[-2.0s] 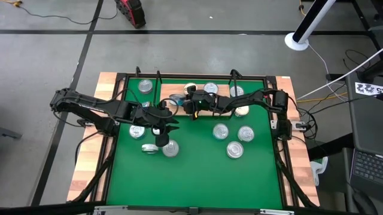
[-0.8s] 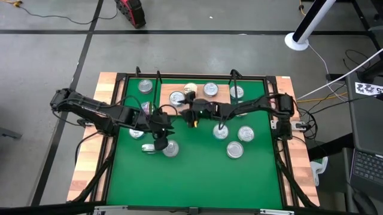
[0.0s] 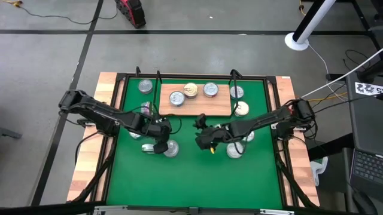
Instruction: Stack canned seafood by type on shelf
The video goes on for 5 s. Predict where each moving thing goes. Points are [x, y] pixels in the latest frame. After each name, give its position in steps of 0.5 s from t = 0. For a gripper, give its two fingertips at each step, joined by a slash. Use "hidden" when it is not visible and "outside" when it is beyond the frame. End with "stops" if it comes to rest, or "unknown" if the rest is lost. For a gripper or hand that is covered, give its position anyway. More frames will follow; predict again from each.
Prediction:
robot's left gripper: [166, 133]/[167, 137] [164, 129]/[165, 133] [163, 131]/[164, 134] [163, 129]/[165, 135] [163, 128]/[165, 135] [163, 129]/[164, 133] [165, 132]/[165, 132] [170, 132]/[170, 132] [177, 132]/[177, 132] [184, 134]/[184, 134] [187, 135]/[187, 135]
robot's right gripper: [197, 133]/[193, 124] [212, 130]/[209, 119] [219, 135]/[216, 123] [219, 135]/[216, 124] [219, 135]/[216, 124] [218, 136]/[215, 125] [216, 137]/[213, 125] [211, 138]/[209, 127] [202, 141]/[199, 130] [191, 141]/[189, 132] [190, 137]/[187, 129]

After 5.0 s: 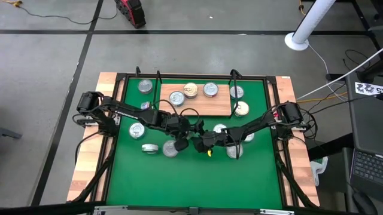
dark-labelled can with silver lid: [187, 134] [189, 134] [189, 132] [188, 127] [189, 114] [191, 106] stops
robot's left gripper: [187, 135]/[187, 135] [187, 136]/[187, 136] [189, 135]/[189, 137] [181, 129]/[182, 134] stops
robot's right gripper: [190, 137]/[187, 129] [191, 137]/[188, 130] [190, 135]/[189, 131] [190, 128]/[189, 124] [192, 112]/[191, 109] [195, 109]/[193, 104] [194, 110]/[193, 104] [194, 110]/[193, 104] [195, 112]/[194, 102] stops

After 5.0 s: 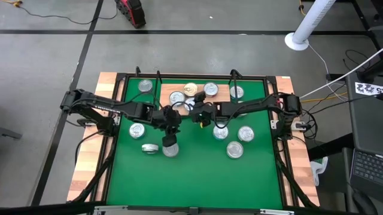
pink-labelled silver can: [171, 148] [171, 148] [171, 148] [171, 148] [170, 147] [169, 145] [168, 141] [169, 140] [178, 142] [184, 143] [188, 143]
robot's left gripper: [179, 127]/[180, 132] [177, 140]/[177, 145] [175, 157]/[174, 162] [175, 156]/[174, 161] [174, 153]/[174, 158] [173, 149]/[173, 153] [169, 145]/[170, 149] [171, 147]/[171, 147] [180, 148]/[180, 148] [188, 148]/[188, 148] [190, 148]/[190, 148]
robot's right gripper: [196, 111]/[194, 100] [198, 113]/[195, 103] [198, 140]/[192, 130] [199, 151]/[191, 142] [199, 151]/[191, 142] [199, 151]/[191, 142] [199, 151]/[191, 142] [198, 151]/[190, 141] [192, 150]/[186, 139] [194, 150]/[188, 139] [196, 150]/[190, 139]

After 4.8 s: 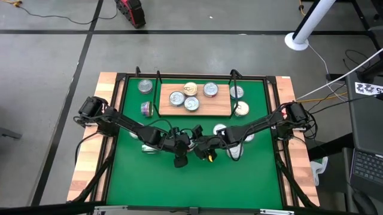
pink-labelled silver can: [188, 143] [189, 143] [189, 143] [189, 142] [189, 139] [190, 130] [191, 121] [198, 107] [204, 94] [208, 86] [208, 87]
robot's left gripper: [188, 148]/[188, 148] [190, 148]/[190, 148] [190, 148]/[190, 148] [190, 147]/[190, 149] [190, 143]/[190, 150] [186, 136]/[187, 144] [181, 129]/[181, 137] stops
robot's right gripper: [196, 150]/[190, 139] [196, 147]/[191, 137] [195, 145]/[192, 139] [195, 144]/[193, 140] [193, 141]/[191, 137] [194, 134]/[192, 130] [199, 123]/[197, 119] [215, 102]/[214, 98] [218, 89]/[218, 85] [216, 88]/[216, 83] [215, 90]/[215, 85]

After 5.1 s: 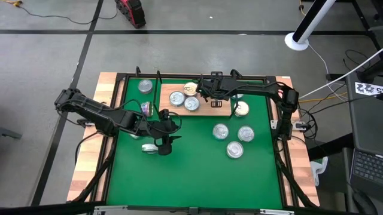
green-and-white labelled silver can: [150, 149] [150, 149] [150, 149] hidden hidden hidden hidden hidden [157, 149] [183, 140] [194, 128]
robot's left gripper: [180, 129]/[181, 137] [180, 129]/[181, 137] [179, 133]/[180, 141] [162, 148]/[162, 155] [154, 144]/[156, 151] [152, 142]/[154, 150] [151, 142]/[151, 153] [148, 142]/[148, 152] [157, 148]/[157, 153] [181, 136]/[181, 142] [192, 126]/[191, 131]
robot's right gripper: [215, 91]/[215, 85] [214, 94]/[214, 86] [215, 96]/[215, 88] [213, 108]/[212, 100] [211, 120]/[209, 111] [210, 121]/[208, 113] [211, 121]/[209, 113] [214, 124]/[212, 116] [220, 121]/[220, 111] [226, 127]/[228, 118] [223, 136]/[225, 127]

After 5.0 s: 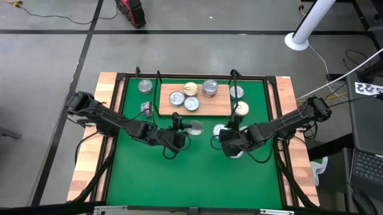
green-and-white labelled silver can: [194, 128] [200, 121] [205, 114] [208, 109] [208, 108] [208, 107] [208, 106] [207, 105] stops
robot's left gripper: [192, 126]/[191, 131] [201, 115]/[200, 119] [205, 110]/[205, 114] [206, 108]/[206, 113] [206, 105]/[207, 110] [206, 104]/[206, 111] [206, 104]/[207, 112] [205, 103]/[207, 111] [206, 103]/[207, 111] [211, 112]/[211, 120] [213, 128]/[212, 138]

